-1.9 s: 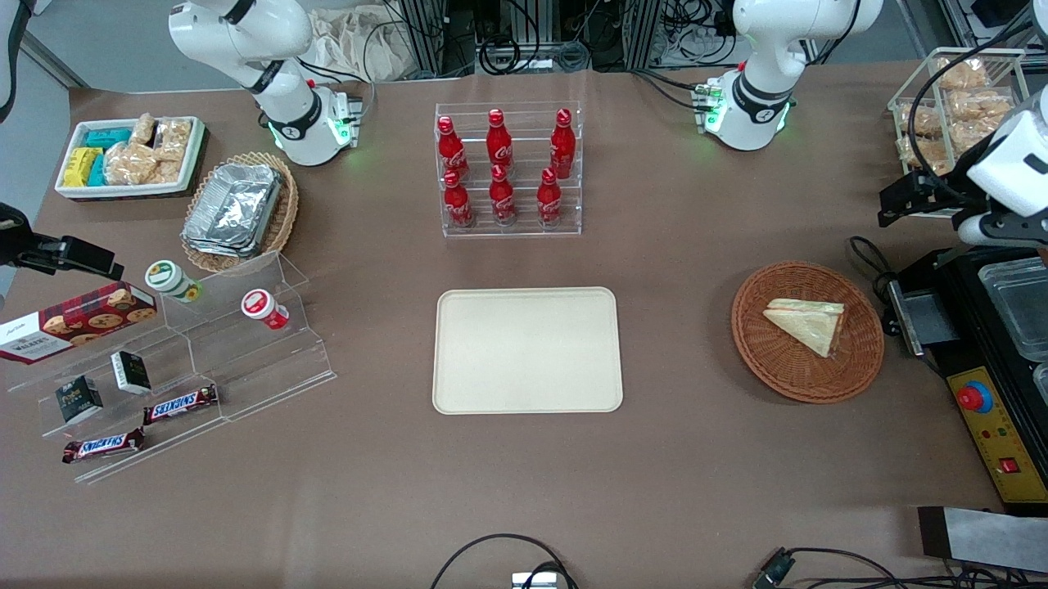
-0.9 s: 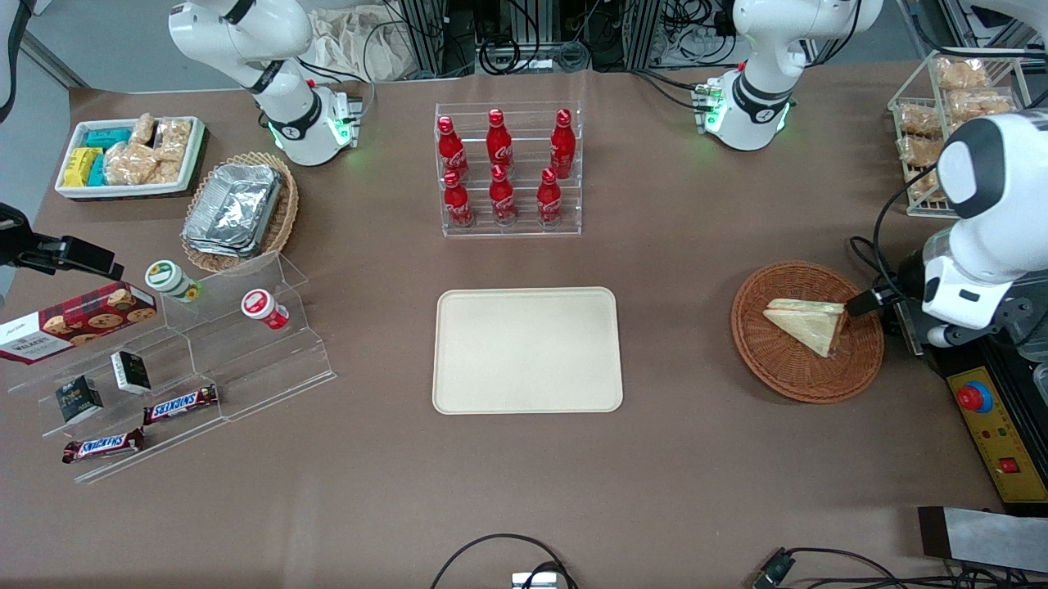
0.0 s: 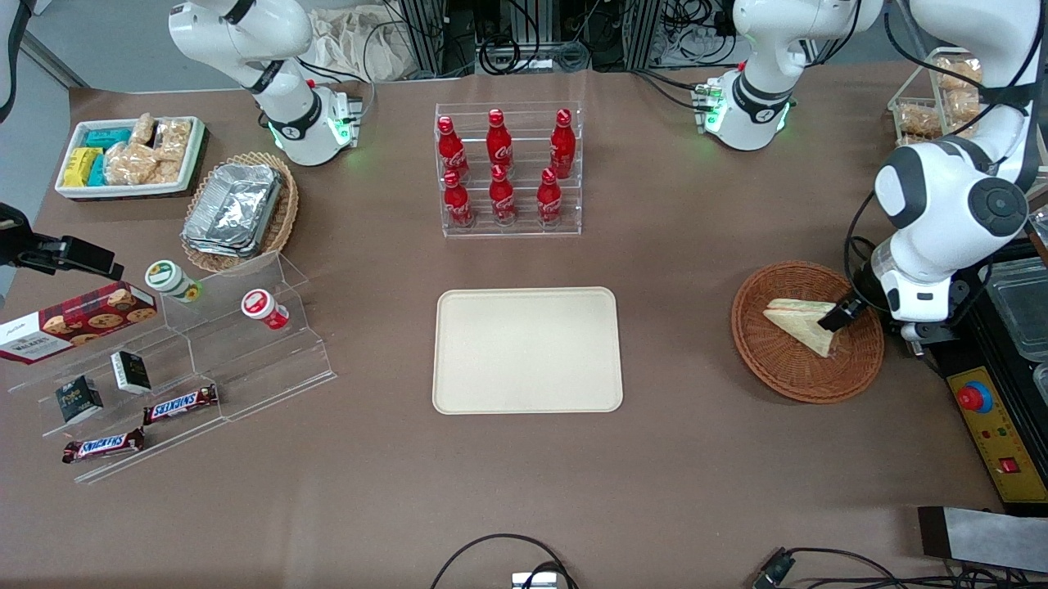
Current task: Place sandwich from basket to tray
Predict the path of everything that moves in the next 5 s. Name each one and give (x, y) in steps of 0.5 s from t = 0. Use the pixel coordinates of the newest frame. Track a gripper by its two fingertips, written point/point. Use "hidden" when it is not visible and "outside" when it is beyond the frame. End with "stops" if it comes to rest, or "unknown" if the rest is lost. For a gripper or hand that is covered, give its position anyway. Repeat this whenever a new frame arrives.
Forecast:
triangular sandwich: (807, 322) (807, 322) (807, 322) (807, 322) (806, 325) (782, 320) (753, 313) (724, 306) (686, 304) (646, 303) (616, 315)
gripper: (823, 324)/(851, 294) (817, 324)/(842, 294) (814, 327)/(838, 296) (812, 328)/(834, 300) (818, 322)/(825, 312) (837, 319)/(846, 311) (798, 316)/(810, 311) (737, 302)/(752, 300) (687, 285)/(703, 285) (646, 282)/(662, 283) (612, 296)/(628, 297)

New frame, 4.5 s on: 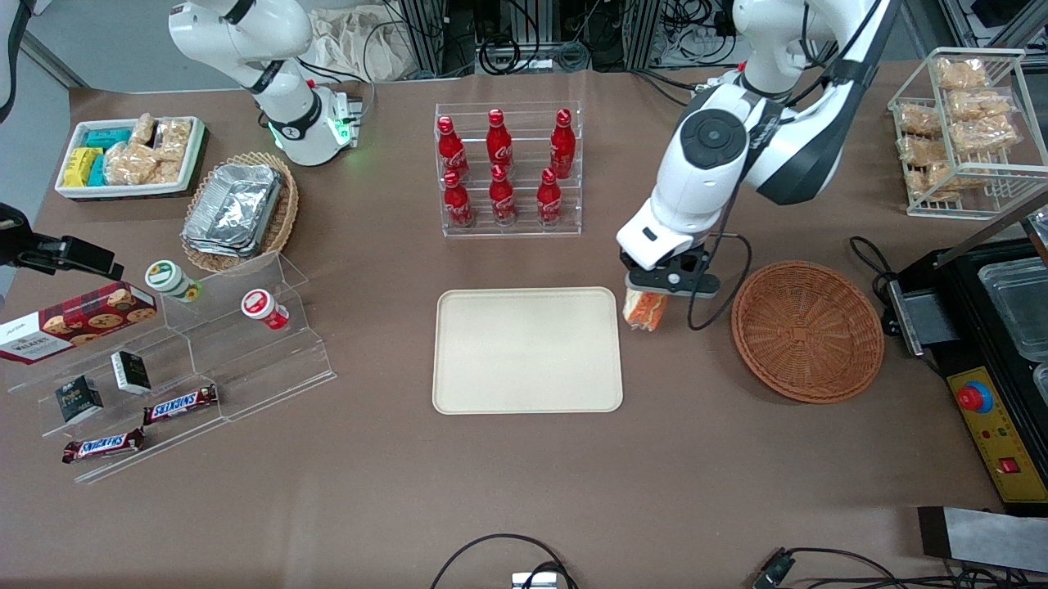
triangular sandwich: (645, 303) (616, 315) (596, 326) (586, 326) (583, 326) (583, 326) hidden (583, 326) stops
gripper: (645, 282)/(662, 283) (612, 297)/(628, 298) (595, 312)/(610, 313) (579, 317)/(593, 318) (579, 323)/(593, 324) (570, 321)/(598, 323) (572, 330)/(610, 331) (611, 355)/(654, 348) (644, 375)/(694, 357) (688, 376)/(740, 355) (750, 347)/(809, 334)

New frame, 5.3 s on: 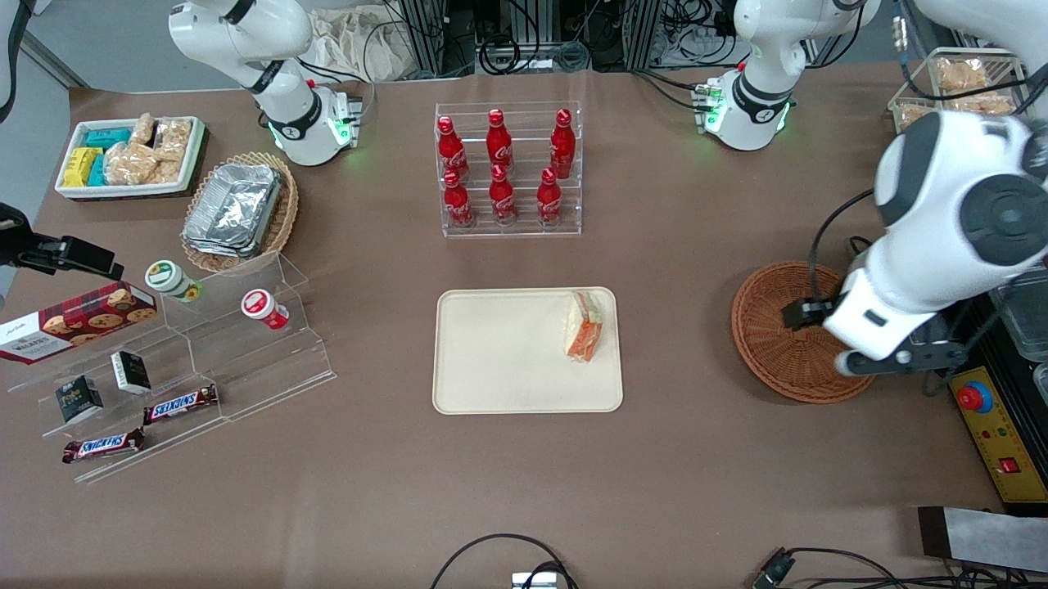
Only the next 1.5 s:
gripper: (795, 326)/(858, 318) (884, 266)/(955, 264) (914, 228)/(990, 227) (906, 210)/(980, 209)

